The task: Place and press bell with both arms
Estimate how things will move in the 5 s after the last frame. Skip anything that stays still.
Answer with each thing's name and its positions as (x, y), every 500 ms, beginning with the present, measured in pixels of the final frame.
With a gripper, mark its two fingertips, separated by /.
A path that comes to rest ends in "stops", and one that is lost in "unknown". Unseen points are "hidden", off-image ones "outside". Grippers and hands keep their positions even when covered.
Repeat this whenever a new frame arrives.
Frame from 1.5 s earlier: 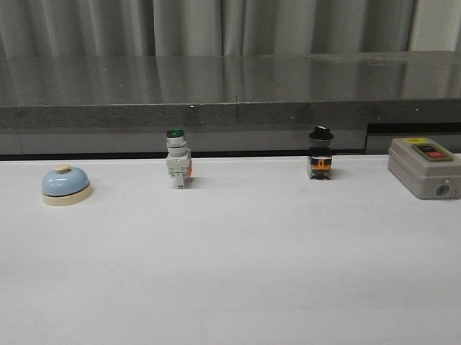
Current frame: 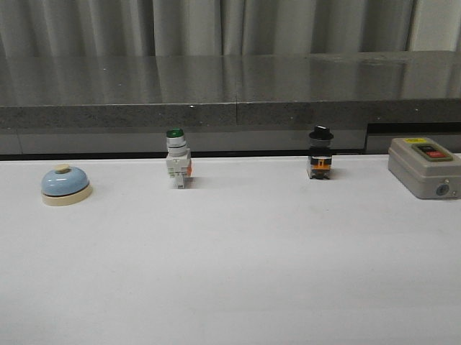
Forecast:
blue and cream call bell: (66, 185) (66, 185) (66, 185) (66, 185) (66, 185) (66, 185) (66, 185) (63, 184) (57, 176) (104, 130) (201, 133)
robot's left gripper: outside outside outside outside outside/(35, 121) (36, 154)/(84, 160) (36, 174)/(81, 181) (33, 192)/(77, 199) (40, 193)/(71, 198) (70, 118)/(100, 125) (202, 127)/(231, 140)

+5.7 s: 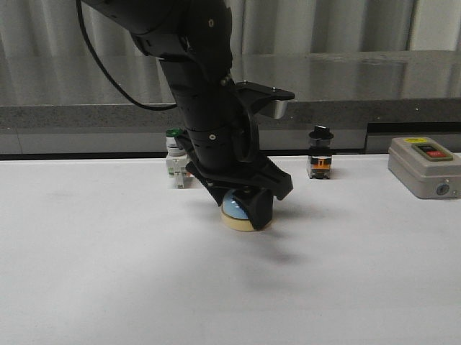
robot's left gripper: (235, 208)/(262, 226) (231, 210)/(265, 231) (230, 195)/(270, 218) (222, 95)/(269, 107) (43, 26)/(94, 30) outside outside stops

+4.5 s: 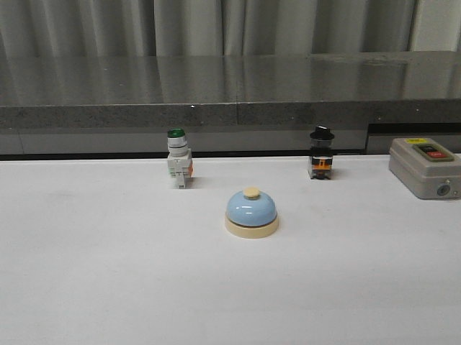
robot's right gripper: outside outside outside outside outside outside outside outside (438, 100)/(438, 100) (286, 141)/(286, 141) (253, 178)/(253, 178)

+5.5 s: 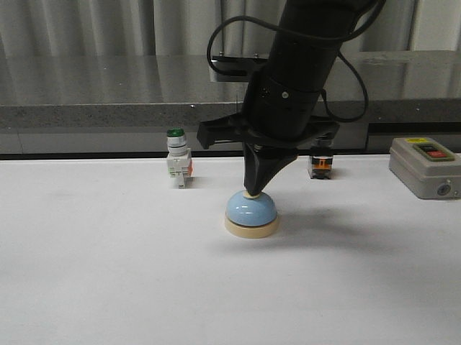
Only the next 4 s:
robot's right gripper: (252, 190)/(252, 190) (252, 195)/(252, 195) (261, 108)/(261, 108) (397, 54)/(397, 54) outside outside stops

